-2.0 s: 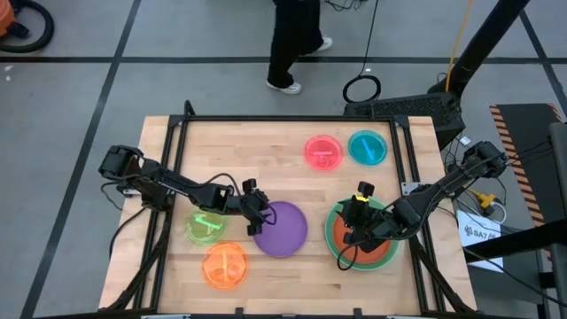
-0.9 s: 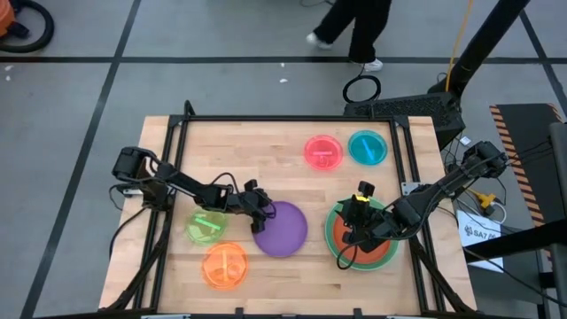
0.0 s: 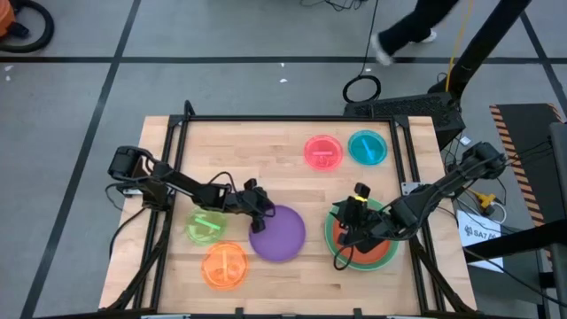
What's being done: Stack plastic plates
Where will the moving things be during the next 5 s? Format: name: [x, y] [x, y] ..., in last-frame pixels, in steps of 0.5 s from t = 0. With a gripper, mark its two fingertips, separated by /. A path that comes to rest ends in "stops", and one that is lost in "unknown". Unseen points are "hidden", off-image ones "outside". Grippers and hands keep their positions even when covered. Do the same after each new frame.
purple plate: [277, 233] [280, 228] [287, 226] [289, 225] [293, 225] [328, 230] [362, 234] stops
robot's left gripper: [274, 206]/[274, 206] [278, 200]/[278, 200] [285, 198]/[285, 198] [286, 197]/[286, 200] [280, 187]/[281, 198] [265, 172]/[267, 184] [264, 173]/[266, 185] [264, 173]/[266, 185] [265, 174]/[267, 186] [272, 181]/[274, 192] [275, 179]/[278, 190]
robot's right gripper: [330, 211]/[333, 203] [305, 216]/[307, 209] [297, 208]/[300, 202] [298, 204]/[298, 203] [299, 204]/[299, 203] [338, 213]/[338, 213] [360, 208]/[360, 207] [362, 211]/[365, 203] [353, 196]/[358, 187] [346, 194]/[349, 183] [347, 198]/[349, 186]

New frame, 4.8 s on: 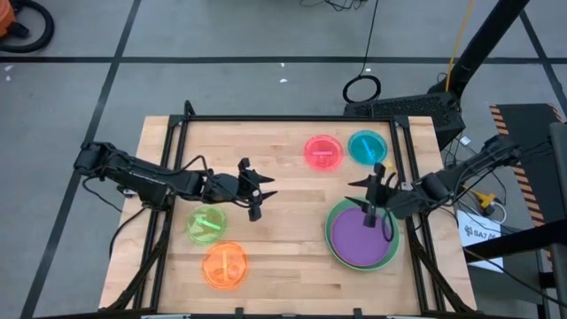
robot's left gripper: [274, 180]/[277, 191] [283, 173]/[286, 183] [305, 162]/[308, 173] [307, 150]/[311, 159] [297, 136]/[304, 141] [303, 140]/[309, 145] [310, 145]/[316, 150] [301, 143]/[307, 149] [303, 148]/[309, 154] [308, 146]/[313, 154] [292, 138]/[297, 148]
robot's right gripper: [346, 196]/[348, 185] [356, 187]/[359, 175] [362, 184]/[365, 173] [362, 187]/[364, 176] [362, 187]/[364, 176] [362, 186]/[364, 175] [363, 181]/[366, 169] [363, 181]/[366, 169] [363, 181]/[366, 169] [364, 175]/[368, 165] [352, 183]/[356, 174]

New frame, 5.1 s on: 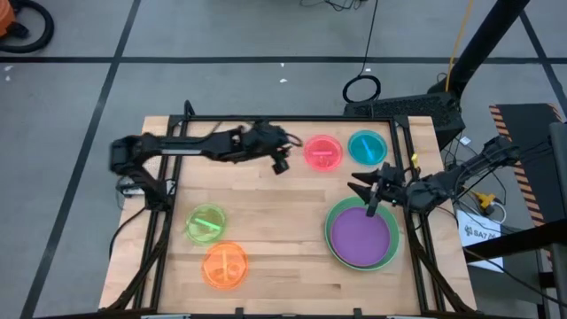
small translucent pink plate: [323, 152] [323, 152] [323, 152] [323, 152] [323, 152] [321, 153] [319, 154] [317, 156] [318, 166] [320, 178] [322, 190]
robot's left gripper: [287, 136]/[291, 146] [272, 136]/[275, 146] [266, 127]/[270, 138] stops
robot's right gripper: [349, 183]/[352, 175] [332, 165]/[339, 160] [335, 155]/[344, 154] [337, 155]/[346, 155] [337, 155]/[346, 155] [335, 156]/[343, 155] [333, 154]/[336, 154] [333, 154]/[333, 154] [331, 149]/[331, 149] [327, 152]/[327, 152] [336, 172]/[336, 172]

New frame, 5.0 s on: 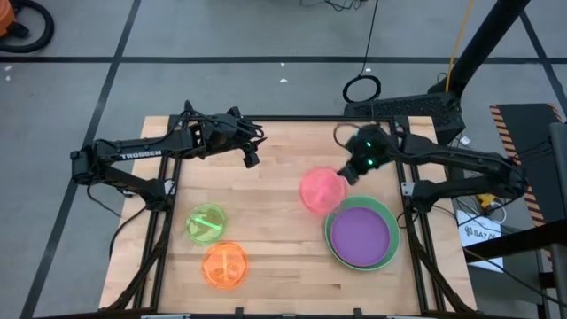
small translucent pink plate: [322, 190] [347, 220] [359, 227] [359, 227] [358, 231] stops
robot's right gripper: [336, 172]/[336, 172] [361, 202]/[361, 202] [374, 210]/[374, 210] [373, 210]/[373, 210] [372, 210]/[373, 209] [360, 200]/[364, 198] [340, 183]/[343, 182] [323, 170]/[325, 168] [331, 150]/[335, 149] [343, 148]/[346, 146] [341, 150]/[346, 147]

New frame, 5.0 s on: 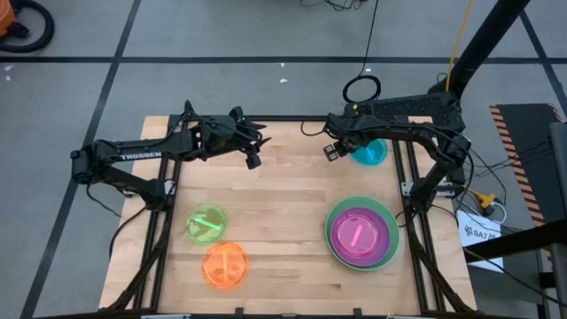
small translucent teal plate: [367, 147] [367, 147] [367, 147] [366, 146] [364, 146] [354, 149] [340, 162] [327, 197] [340, 221] [354, 235] [354, 238]
robot's right gripper: [341, 150]/[346, 147] [343, 148]/[349, 145] [347, 151]/[353, 149] [347, 150]/[349, 149] [346, 152]/[346, 152] [340, 155]/[341, 155] [331, 170]/[331, 170] [327, 207]/[327, 207] [353, 244]/[353, 244] [356, 254]/[356, 253] [355, 253]/[356, 246]

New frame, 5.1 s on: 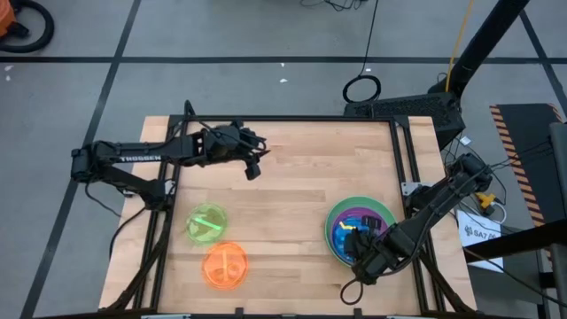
robot's left gripper: [266, 139]/[270, 150] [255, 177]/[257, 188] [247, 205]/[248, 216] [247, 218]/[247, 230] [247, 216]/[248, 227] [248, 214]/[248, 226] [248, 214]/[248, 226] [247, 214]/[248, 225] [239, 230]/[239, 241] [235, 241]/[233, 252] [238, 243]/[236, 254]
robot's right gripper: [355, 254]/[356, 244] [339, 231]/[340, 223] [328, 223]/[328, 218] [337, 227]/[336, 222] [354, 231]/[354, 231] [360, 221]/[360, 221] [352, 224]/[352, 224] [359, 220]/[359, 220] [344, 217]/[344, 217] [334, 212]/[334, 212] [334, 213]/[334, 213]

